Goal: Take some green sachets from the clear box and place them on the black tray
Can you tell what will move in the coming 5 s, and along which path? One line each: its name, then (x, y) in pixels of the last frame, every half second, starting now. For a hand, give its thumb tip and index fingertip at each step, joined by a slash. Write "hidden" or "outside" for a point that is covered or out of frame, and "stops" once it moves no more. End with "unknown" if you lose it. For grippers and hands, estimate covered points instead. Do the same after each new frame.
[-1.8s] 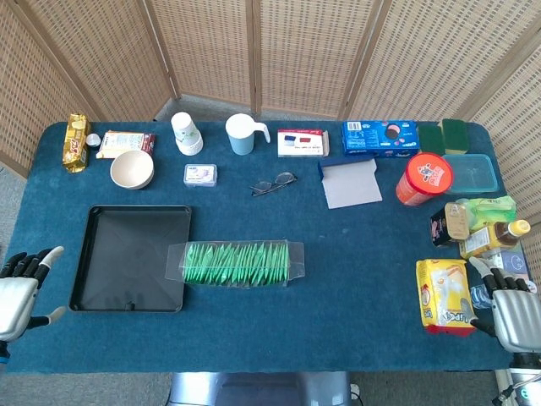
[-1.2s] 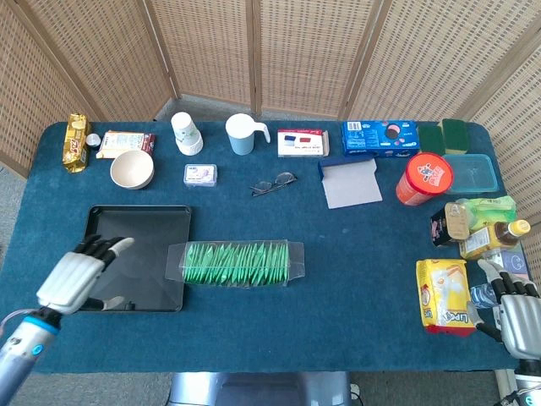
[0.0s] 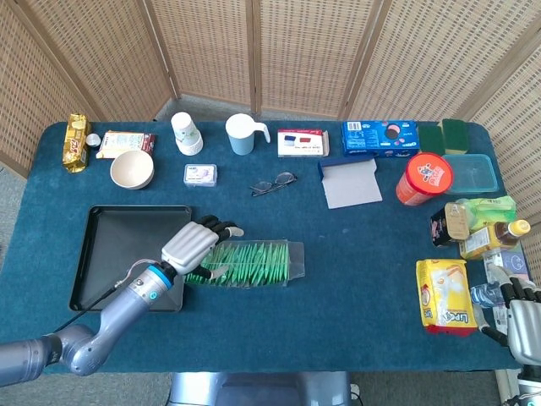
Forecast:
clear box of green sachets: (236, 264) (236, 263) (236, 261) (236, 257) (237, 255) (241, 254) (241, 245) (239, 231) (237, 229) (234, 226) (233, 226)
green sachet: (213, 264) (213, 264) (213, 264) (213, 264) (214, 264) (218, 266) (221, 261) (224, 250) stops
green sachet: (216, 264) (216, 264) (216, 264) (216, 264) (218, 264) (221, 266) (225, 259) (227, 249) stops
green sachet: (210, 264) (210, 264) (210, 264) (210, 264) (211, 264) (215, 266) (218, 262) (221, 253) stops
left robot hand: (227, 267)/(243, 233) (232, 252)/(241, 220) (237, 238)/(242, 212) (241, 230)/(238, 217) (243, 227)/(235, 225) (248, 225)/(238, 224) (242, 213)/(235, 211) (233, 201)/(233, 188) (222, 200)/(219, 176) (202, 212)/(202, 173) (195, 221)/(205, 183)
right robot hand: (475, 305)/(490, 266) (473, 309)/(486, 269) (467, 310)/(479, 270) (466, 310)/(478, 270) (467, 310)/(480, 270) stops

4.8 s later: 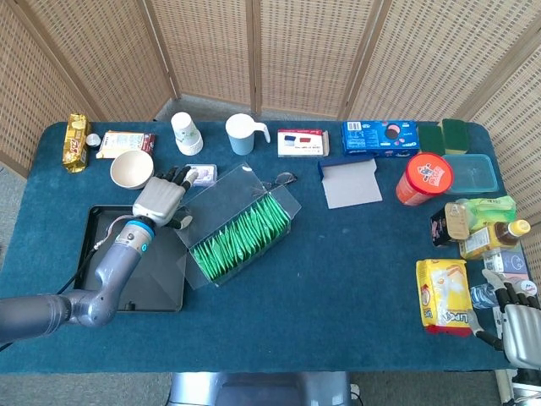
green sachet: (224, 250) (224, 250) (224, 250) (224, 250) (224, 250) (224, 250) (224, 250) (226, 246) (241, 227) (216, 205) (143, 208)
green sachet: (227, 249) (227, 249) (227, 249) (227, 249) (227, 249) (227, 249) (227, 249) (228, 244) (244, 225) (220, 201) (149, 204)
green sachet: (221, 253) (221, 253) (221, 253) (221, 253) (221, 253) (221, 253) (221, 253) (223, 250) (233, 248) (239, 252) (239, 252)
left robot hand: (191, 217)/(196, 173) (199, 225)/(216, 193) (209, 249)/(229, 223) (215, 261)/(236, 239) (217, 261)/(235, 239) (218, 261)/(233, 241) (218, 260)/(231, 243) (220, 252)/(235, 234) (226, 238)/(238, 216) (203, 216)/(206, 195) (133, 217)/(134, 197)
right robot hand: (470, 310)/(484, 271) (468, 310)/(482, 271) (472, 312)/(488, 272) (476, 313)/(493, 274) (477, 314)/(494, 275) (478, 314)/(494, 275) (481, 315)/(498, 276) (482, 314)/(499, 276) (481, 311)/(499, 274) (478, 310)/(494, 272) (466, 305)/(479, 266)

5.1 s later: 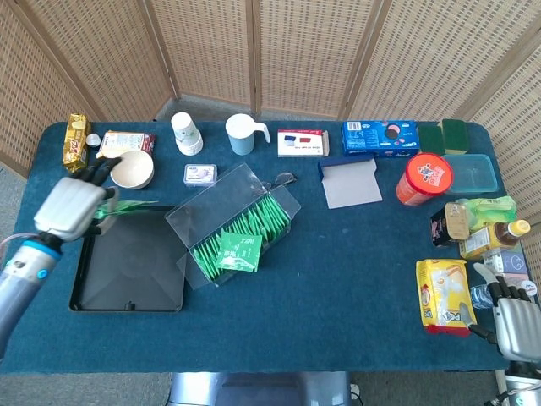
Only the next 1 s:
green sachet: (123, 209) (114, 255) (112, 256)
green sachet: (129, 206) (118, 253) (133, 263)
left robot hand: (114, 218)/(114, 198) (92, 244)/(88, 211) (81, 250)/(70, 203)
right robot hand: (462, 304)/(475, 265) (453, 299)/(465, 260) (454, 296)/(465, 255)

